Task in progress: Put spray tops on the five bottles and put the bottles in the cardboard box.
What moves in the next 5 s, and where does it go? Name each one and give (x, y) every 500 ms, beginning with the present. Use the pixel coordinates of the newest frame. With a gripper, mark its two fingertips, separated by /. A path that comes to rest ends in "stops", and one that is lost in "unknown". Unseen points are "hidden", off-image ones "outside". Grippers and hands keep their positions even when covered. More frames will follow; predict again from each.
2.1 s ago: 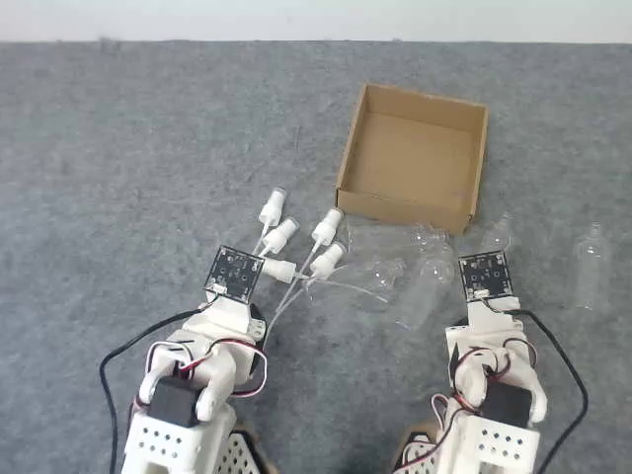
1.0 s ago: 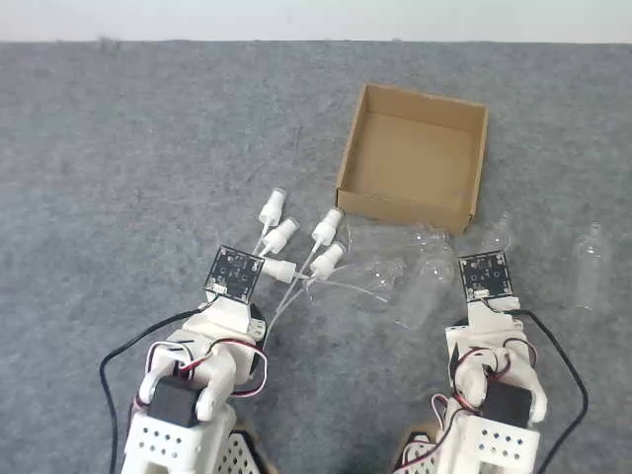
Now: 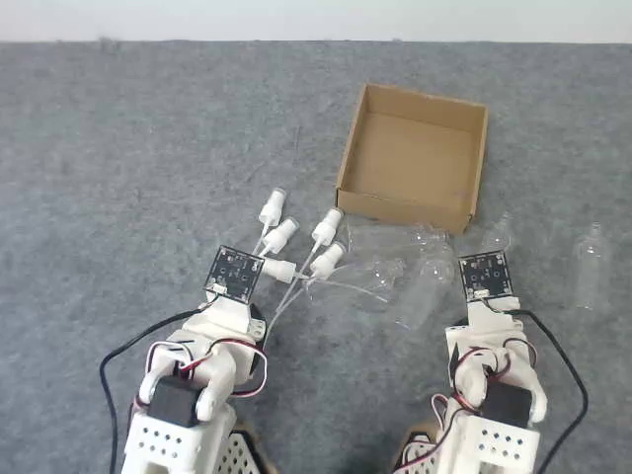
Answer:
left gripper: (241, 288)/(248, 290) (244, 289)/(251, 291) (246, 289)/(253, 292) (248, 289)/(255, 292) (248, 289)/(255, 292) (238, 282)/(245, 284) (189, 244)/(198, 245) (169, 226)/(179, 226) (187, 235)/(198, 239) (196, 242)/(208, 247) (196, 242)/(208, 247)
right gripper: (477, 293)/(485, 292) (483, 282)/(497, 280) (488, 270)/(509, 267) (506, 261)/(534, 260) (543, 257)/(576, 261) (572, 256)/(609, 264) (570, 266)/(605, 273) (587, 276)/(615, 282) (608, 290)/(630, 296) outside (610, 332)/(630, 328)

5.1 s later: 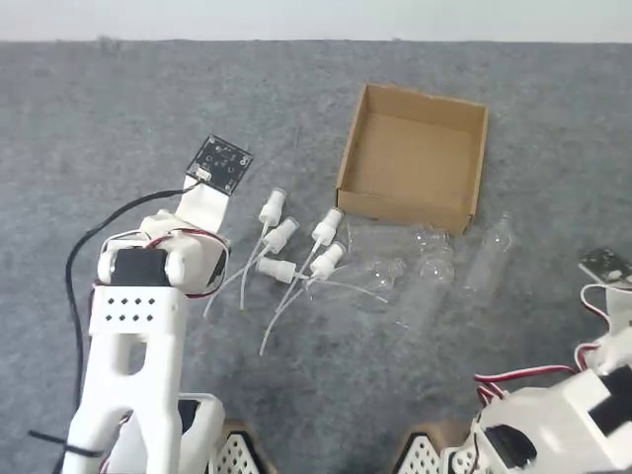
clear plastic bottle: hidden (586, 276) (567, 260) (567, 259) hidden hidden hidden hidden hidden hidden hidden
white spray top with tube: (266, 223) (266, 223) (266, 223) (265, 223) (255, 220) (248, 217) hidden hidden hidden hidden (179, 169)
left gripper: (196, 242)/(208, 247) (218, 223)/(241, 231) (247, 204)/(270, 211) (261, 203)/(283, 211) (253, 201)/(272, 208) (242, 201)/(260, 207) (225, 210)/(244, 216) (219, 243)/(239, 250) (223, 231)/(243, 236) (226, 219)/(248, 222) (169, 140)/(196, 138)
right gripper: (610, 332)/(630, 328) (568, 290)/(602, 286) (551, 273)/(584, 267) (554, 276)/(587, 266) (572, 293)/(606, 285) (587, 307)/(621, 301) (591, 312)/(624, 304) (592, 337)/(627, 333) (561, 299)/(596, 298) (530, 262)/(564, 264) (368, 257)/(397, 241)

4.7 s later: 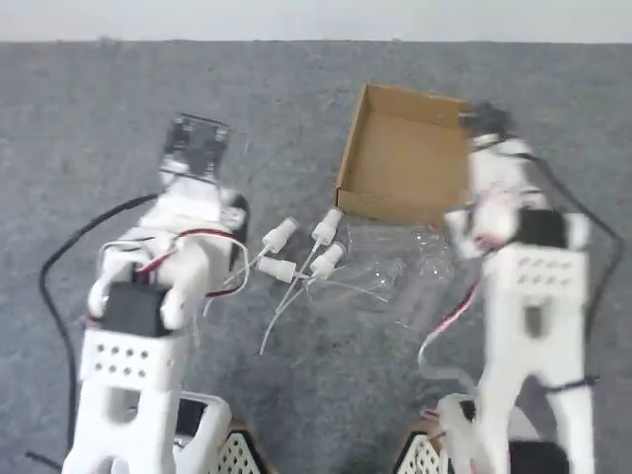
clear plastic bottle: hidden hidden (284, 265) (283, 265) (282, 265) (283, 262) (283, 256) (283, 251) stops
white spray top with tube: (212, 235) (160, 133) (153, 103) (181, 110) (194, 112) (205, 126) (233, 158) (260, 189) (262, 203) (265, 212) (268, 213)
left gripper: (210, 195)/(235, 197) (148, 107)/(176, 103) (139, 73)/(169, 67) (168, 81)/(198, 75) (181, 85)/(211, 79) (191, 98)/(220, 91) (216, 127)/(244, 122) (238, 154)/(264, 150) (202, 146)/(232, 142) (202, 149)/(232, 149) (222, 162)/(252, 164)
right gripper: (468, 241)/(504, 238) (310, 264)/(340, 242) (255, 263)/(292, 243) (252, 262)/(290, 242) (250, 261)/(288, 241) (250, 258)/(288, 237) (251, 252)/(286, 227) (252, 246)/(284, 218) stops

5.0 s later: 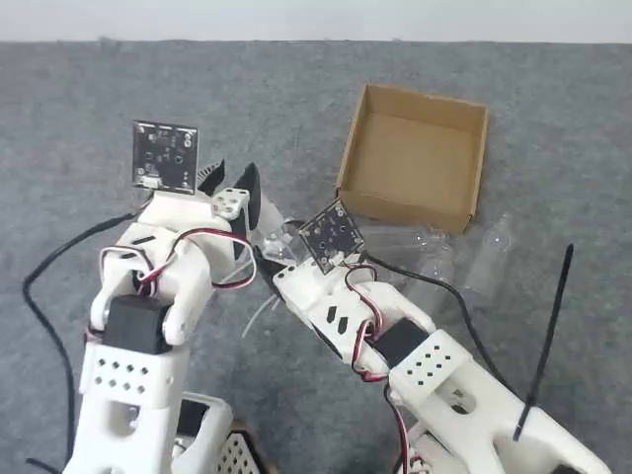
clear plastic bottle: (284, 251) (299, 243) (323, 205) (326, 177) (320, 169) (307, 171) (311, 188) (342, 171) (378, 125) (390, 101) (386, 98)
white spray top with tube: (267, 213) (282, 204) (311, 159) (314, 128) (308, 120) (293, 121) (298, 138) (334, 124) (377, 82) (389, 59) (384, 57)
left gripper: (223, 160)/(253, 162) (204, 187)/(236, 189) (222, 201)/(252, 203) (231, 208)/(260, 212) (242, 215)/(272, 222) (258, 218)/(301, 240) (264, 217)/(319, 252) (256, 215)/(298, 241) (241, 211)/(258, 219) (235, 208)/(242, 209) (235, 206)/(242, 207)
right gripper: (254, 246)/(287, 220) (268, 235)/(303, 211) (290, 192)/(331, 173) (293, 164)/(337, 148) (289, 156)/(332, 141) (275, 160)/(318, 143) (277, 175)/(322, 155) (307, 152)/(355, 137) (347, 101)/(396, 95) (361, 74)/(409, 72) (360, 72)/(405, 70)

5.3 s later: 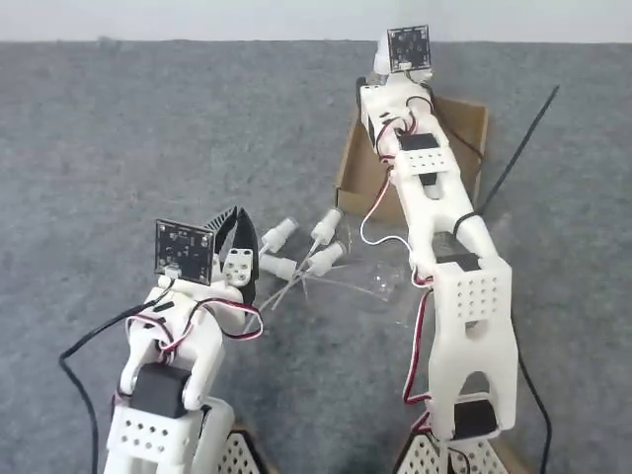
clear plastic bottle: (490, 255) (490, 255) (490, 255) (490, 255) (490, 255) hidden hidden (490, 255) (490, 255) (490, 255) (513, 262)
right gripper: (360, 79)/(405, 76) (359, 78)/(405, 76) (364, 79)/(411, 77) (366, 80)/(414, 78) (369, 76)/(417, 73) (378, 50)/(428, 49) (424, 94)/(472, 94) (481, 160)/(527, 161) (479, 215)/(525, 219) (468, 250)/(511, 254) (491, 273)/(530, 268)

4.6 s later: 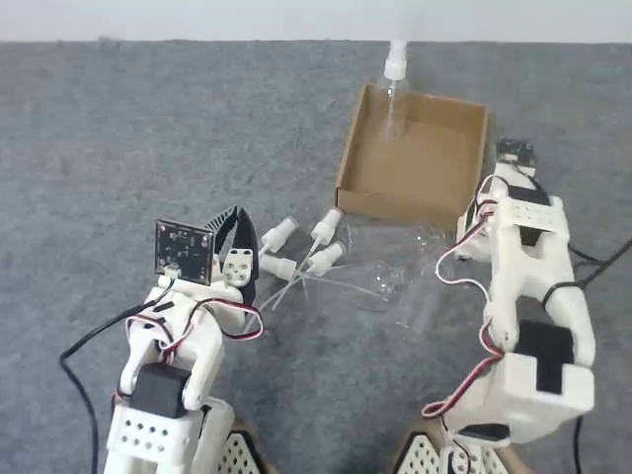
clear plastic bottle: (490, 255) (518, 264) (545, 275) (553, 289) (553, 296) (553, 296) (553, 297) (555, 300) (560, 307) hidden hidden
white spray top with tube: (269, 247) (269, 247) (269, 247) (269, 247) (267, 247) (261, 246) hidden (228, 277) stops
left gripper: (235, 206)/(242, 207) (236, 205)/(243, 206) (239, 210)/(249, 212) (253, 222)/(271, 232) (264, 226)/(284, 240) (257, 228)/(272, 238) (228, 234)/(248, 240) (230, 238)/(252, 242) stops
right gripper: (466, 257)/(509, 261) (497, 278)/(535, 270) (527, 300)/(561, 282) (540, 319)/(571, 295) (542, 328)/(572, 299) (542, 328)/(572, 299) (542, 328)/(572, 300) (538, 327)/(572, 304) (536, 326)/(571, 314) (539, 323)/(575, 313) (545, 303)/(580, 292)

